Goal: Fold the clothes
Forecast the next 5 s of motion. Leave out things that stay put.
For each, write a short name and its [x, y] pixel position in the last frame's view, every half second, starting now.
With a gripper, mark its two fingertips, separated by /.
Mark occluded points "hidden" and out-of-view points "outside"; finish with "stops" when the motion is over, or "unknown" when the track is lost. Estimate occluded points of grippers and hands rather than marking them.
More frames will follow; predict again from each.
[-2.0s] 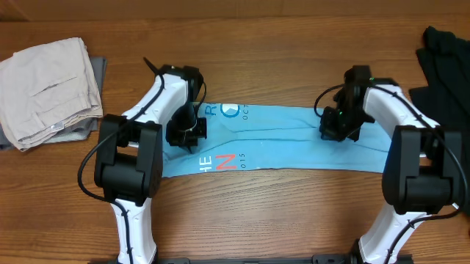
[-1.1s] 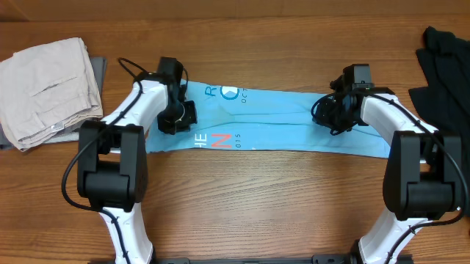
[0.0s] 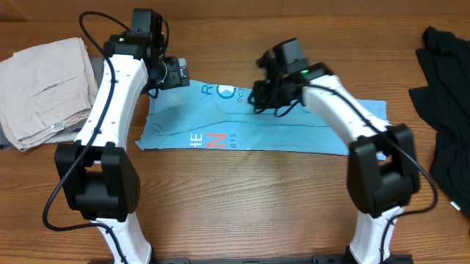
robot's right gripper: [247, 103]/[252, 103] [231, 110]/[237, 108] [232, 108]/[238, 107] [222, 113]/[231, 109] [222, 116]/[227, 114] [226, 117]/[226, 117] [225, 122]/[225, 122] [223, 129]/[228, 127] [214, 132]/[225, 129] [234, 121]/[247, 119] [257, 106]/[260, 106]

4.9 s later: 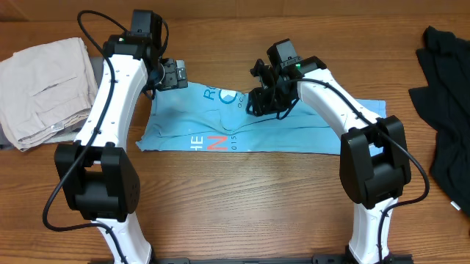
robot's right gripper: [249, 111]/[260, 109] [268, 110]/[268, 110] [274, 116]/[274, 116] [284, 137]/[284, 137] [288, 128]/[288, 128] [321, 112]/[321, 112] [329, 133]/[330, 133] [339, 145]/[339, 145] [352, 150]/[352, 150] [369, 123]/[369, 123] [357, 125]/[357, 125]

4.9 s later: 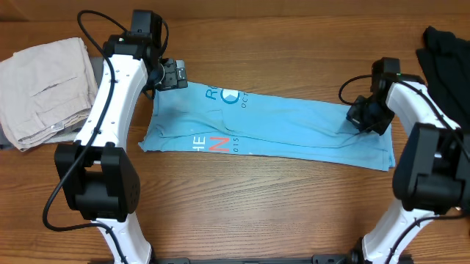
robot's right gripper: [357, 128]/[357, 128] [357, 112]/[358, 112] [361, 115]/[363, 116] [362, 120]/[365, 121] [371, 135]/[372, 136] [360, 117]/[372, 126] [358, 117]/[363, 120] [361, 118]/[361, 118] [368, 104]/[368, 104] [374, 133]/[374, 133] [383, 145]/[384, 145]

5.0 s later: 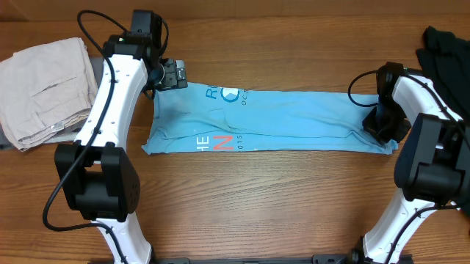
robot's right gripper: [383, 145]/[384, 145] [383, 119]/[386, 121] [301, 99]/[301, 100] [249, 126]/[249, 126] [320, 118]/[320, 118] [374, 135]/[374, 136] [378, 138]/[379, 138] [388, 102]/[409, 112] [381, 117]/[399, 123] [379, 122]/[397, 127] [378, 119]/[393, 124]

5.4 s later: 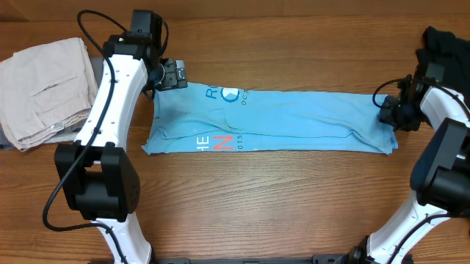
light blue printed T-shirt: [267, 121] [268, 121] [286, 120] [278, 119] [260, 118] [254, 118] stops
robot's right gripper: [380, 120]/[389, 124] [384, 122]/[385, 122] [418, 116]/[418, 117] [374, 87]/[374, 87] [309, 82]/[309, 82] [271, 101]/[272, 101] [255, 108]/[272, 105] [279, 107]/[280, 107] [282, 112]/[282, 112] [284, 119]/[284, 119] [267, 126]/[268, 127]

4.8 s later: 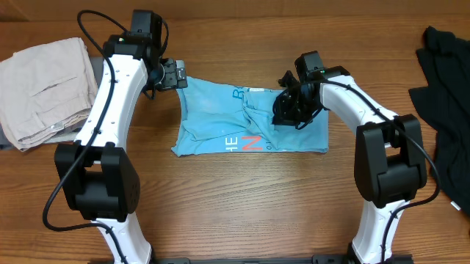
robot's right gripper: [272, 123]/[272, 123] [254, 133]/[256, 133] [254, 136]/[254, 136] [270, 117]/[270, 117] [253, 137]/[253, 137] [253, 138]/[254, 138] [326, 97]/[338, 101] [334, 112]/[345, 116] [323, 116]/[336, 120] [319, 120]/[331, 123] [314, 120]/[323, 122]

